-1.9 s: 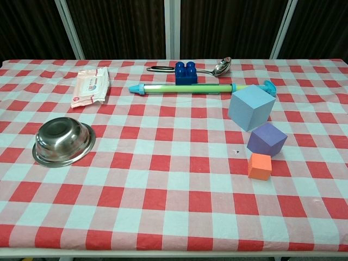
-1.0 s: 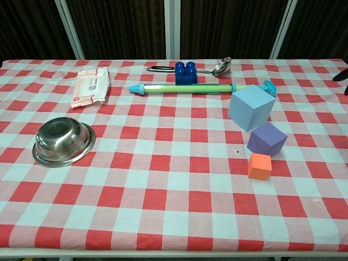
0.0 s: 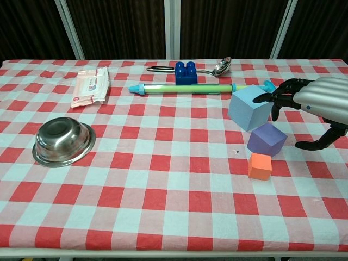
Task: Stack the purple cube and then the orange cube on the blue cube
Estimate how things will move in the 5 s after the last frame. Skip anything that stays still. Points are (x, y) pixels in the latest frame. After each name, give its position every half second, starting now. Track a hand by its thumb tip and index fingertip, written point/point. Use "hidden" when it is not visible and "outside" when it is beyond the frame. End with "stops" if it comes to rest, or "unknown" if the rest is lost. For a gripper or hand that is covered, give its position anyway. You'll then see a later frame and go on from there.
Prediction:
purple cube: (267, 140) (267, 140) (267, 139) (278, 120) (293, 76) (280, 75) (268, 80) (265, 82) (263, 84) (261, 85) (261, 86)
robot hand: (295, 145)/(274, 121) (283, 146)/(263, 122) (278, 145)/(263, 124) (289, 124)/(276, 102) (305, 78)/(291, 56) (291, 75)/(276, 57) (278, 79)/(263, 64) (274, 81)/(261, 67) (272, 83)/(259, 68) (268, 84)/(256, 69) (269, 87)/(255, 71)

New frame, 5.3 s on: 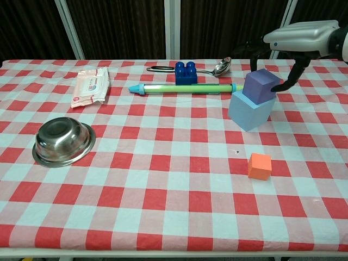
orange cube: (260, 166) (260, 166) (260, 166) (260, 166) (260, 166) (260, 166) (259, 166) (259, 163) (264, 150) (284, 103) (291, 57)
robot hand: (271, 90)/(254, 72) (274, 97)/(244, 68) (284, 128)/(258, 102) (289, 164)/(274, 140) (282, 169)/(276, 145) (271, 172)/(269, 149) (262, 175)/(261, 154) (259, 172)/(260, 152) (264, 157)/(264, 138) (287, 110)/(281, 89) (294, 61)/(285, 45)

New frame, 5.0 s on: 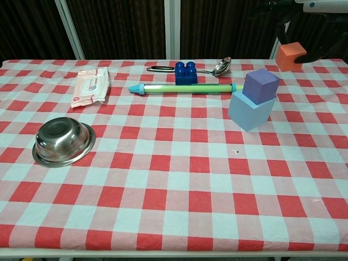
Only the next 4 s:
orange cube: (291, 57) (281, 58) (271, 63) (267, 64) (266, 64) (268, 66) stops
robot hand: (294, 61)/(285, 45) (285, 62)/(275, 47) (275, 66)/(264, 52) (271, 67)/(260, 53) (271, 68)/(258, 53) (273, 70)/(259, 55) (273, 70)/(255, 48) (283, 65)/(257, 22) outside

